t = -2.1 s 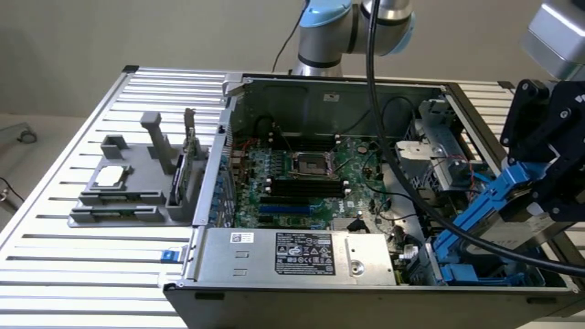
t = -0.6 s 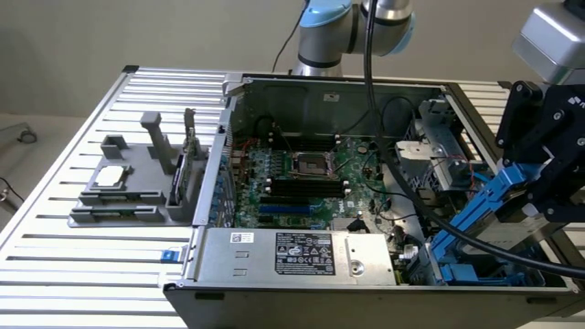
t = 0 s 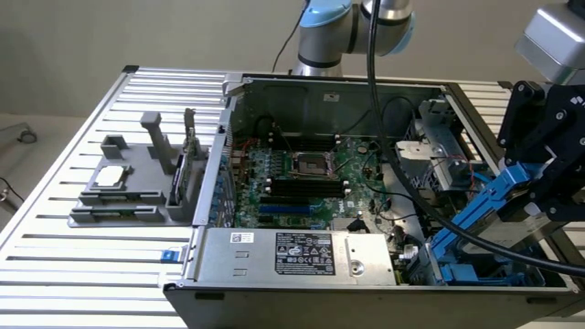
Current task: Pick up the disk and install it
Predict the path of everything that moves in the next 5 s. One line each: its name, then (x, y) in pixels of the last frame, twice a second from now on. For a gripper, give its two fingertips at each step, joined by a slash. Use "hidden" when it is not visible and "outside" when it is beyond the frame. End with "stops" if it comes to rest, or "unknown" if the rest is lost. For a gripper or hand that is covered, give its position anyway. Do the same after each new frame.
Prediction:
hard disk in blue caddy: (499, 223) (504, 216) (507, 215) (509, 216) (508, 218) (507, 220) (506, 222) (502, 222) (500, 221) stops
gripper: (495, 187)/(508, 206) (501, 178)/(514, 198) (504, 178)/(517, 198) (505, 180)/(519, 200) (506, 183)/(520, 203) (503, 184)/(517, 204) (502, 186)/(516, 206) (499, 186)/(512, 206) (495, 186)/(509, 206) stops

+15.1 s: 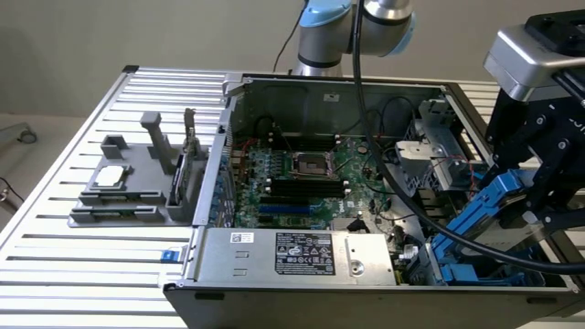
gripper: (487, 181)/(509, 214) (492, 181)/(514, 214) (493, 181)/(515, 214) (497, 188)/(511, 209) stops

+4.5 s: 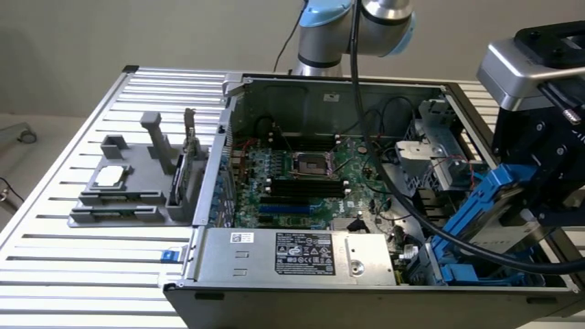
hard disk in blue caddy: (494, 225) (494, 225) (493, 226) (493, 228) (485, 238) (477, 248) (470, 258) stops
gripper: (497, 193)/(509, 212) (498, 193)/(510, 211) (497, 194)/(509, 213) (497, 195)/(509, 214) (496, 192)/(512, 217) (494, 189)/(514, 220) (495, 189)/(514, 220) (498, 197)/(508, 214) (499, 209)/(499, 210) (494, 214)/(494, 215) (490, 219)/(490, 220)

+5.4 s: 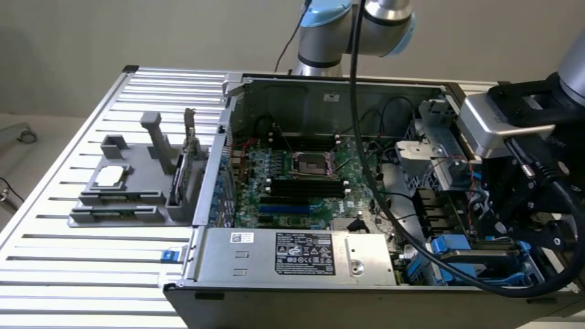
gripper: (488, 223)/(488, 223) (487, 227)/(487, 227) (487, 231)/(487, 231) (486, 235)/(486, 235) (483, 238)/(483, 239) (480, 241)/(481, 242) (480, 242)/(480, 243) (480, 242)/(481, 242) (489, 233)/(489, 234) (493, 227)/(494, 229) (491, 217)/(501, 235)

